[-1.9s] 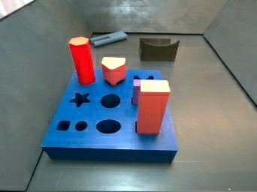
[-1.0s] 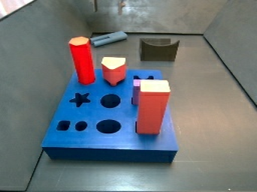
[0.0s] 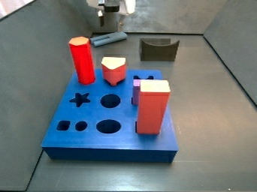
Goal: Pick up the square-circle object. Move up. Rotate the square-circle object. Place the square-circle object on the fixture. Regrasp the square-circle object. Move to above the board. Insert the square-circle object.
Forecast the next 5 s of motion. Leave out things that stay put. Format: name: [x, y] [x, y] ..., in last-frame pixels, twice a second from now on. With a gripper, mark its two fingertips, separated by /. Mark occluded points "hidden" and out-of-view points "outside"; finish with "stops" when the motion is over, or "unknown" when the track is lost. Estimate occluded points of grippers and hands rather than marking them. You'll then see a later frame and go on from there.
light blue square-circle peg: [109, 39] [109, 39] [109, 39] [109, 39] [109, 40] [110, 40] [109, 35] [110, 27] [110, 23] stops
gripper: [119, 32]/[104, 28] [118, 35]/[105, 29] [118, 43]/[107, 37] [120, 45]/[108, 38] [115, 43]/[110, 40] [115, 44]/[110, 41] [115, 39]/[110, 36] [118, 30]/[112, 28] [118, 26]/[112, 23] [116, 26]/[114, 23] [114, 26]/[116, 23]

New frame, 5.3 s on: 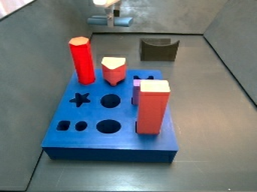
light blue square-circle peg: [111, 21] [112, 21] [114, 21] [114, 22] [114, 27] [114, 36] [114, 45] stops
gripper: [113, 26]/[117, 23] [112, 26]/[118, 24] [110, 26]/[119, 24] [110, 25]/[120, 25] [110, 25]/[120, 25] [110, 38]/[120, 38] [111, 48]/[120, 48] [105, 43]/[126, 43] [104, 29]/[127, 28] [103, 23]/[126, 22] [105, 26]/[124, 22]

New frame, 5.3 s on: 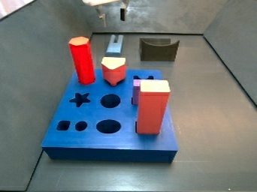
gripper: [106, 27]/[123, 22] [110, 28]/[120, 21] [114, 28]/[116, 21] [118, 28]/[112, 21] [122, 27]/[109, 22] [125, 26]/[106, 23] [126, 25]/[104, 24] [126, 26]/[103, 26] [125, 39]/[104, 38] [126, 49]/[105, 48] [121, 46]/[111, 46]

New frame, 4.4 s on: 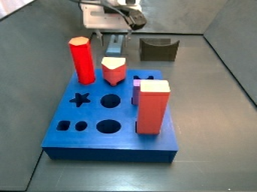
light blue square-circle peg: [115, 45] [115, 45] [114, 33] [114, 21] [119, 14] [125, 6] [132, 1] [143, 2] [154, 2] [164, 3] [163, 9]
gripper: [126, 47]/[105, 46] [121, 48]/[111, 48] [120, 37]/[111, 37] [121, 24]/[111, 24] [120, 7]/[109, 7] outside outside outside [159, 4]/[147, 6] [170, 5]/[158, 6] [170, 5]/[158, 6]

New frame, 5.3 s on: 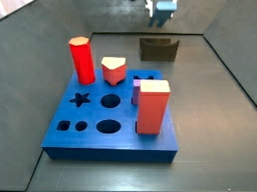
light blue square-circle peg: [163, 13] [162, 28] [161, 39] [161, 42] stops
gripper: [168, 18]/[156, 18] [167, 39]/[156, 39] [167, 41]/[156, 41] [175, 36]/[150, 35] [180, 15]/[153, 15] [173, 10]/[145, 9] [157, 9]/[129, 8] [139, 32]/[113, 29] [137, 44]/[115, 36] [135, 46]/[118, 33] [133, 47]/[122, 28]

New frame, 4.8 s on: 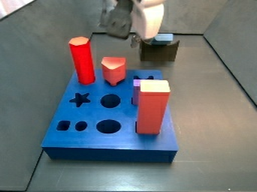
blue board with shaped holes: [112, 116] [112, 116] [112, 116] [112, 116] [113, 117] [115, 117] [117, 118] [120, 118] [123, 119] [124, 119] [125, 119]
red hexagonal peg: [82, 61] [81, 61] [82, 61] [82, 61] [84, 61] [86, 61] [90, 60] [94, 60] [98, 59] [101, 59] [102, 59]
short salmon triangular peg: [114, 71] [114, 71] [114, 71] [114, 71] [116, 71] [118, 71] [122, 71] [126, 71] [130, 71] [132, 71] [134, 71]
purple peg: [142, 92] [142, 92] [142, 92] [142, 92] [144, 93] [145, 93] [148, 94] [151, 95] [155, 96] [157, 96] [158, 96]
tall salmon rectangular peg: [153, 107] [153, 107] [153, 107] [153, 107] [154, 108] [155, 109] [157, 109] [160, 110] [163, 111] [165, 112] [165, 112]
gripper: [134, 47]/[120, 30] [131, 46]/[125, 24] [127, 46]/[128, 20] [125, 46]/[128, 20] [125, 46]/[127, 20] [135, 46]/[135, 19] [142, 45]/[142, 19] [146, 46]/[147, 20] [149, 46]/[150, 20] [151, 46]/[152, 20] [152, 46]/[153, 20]

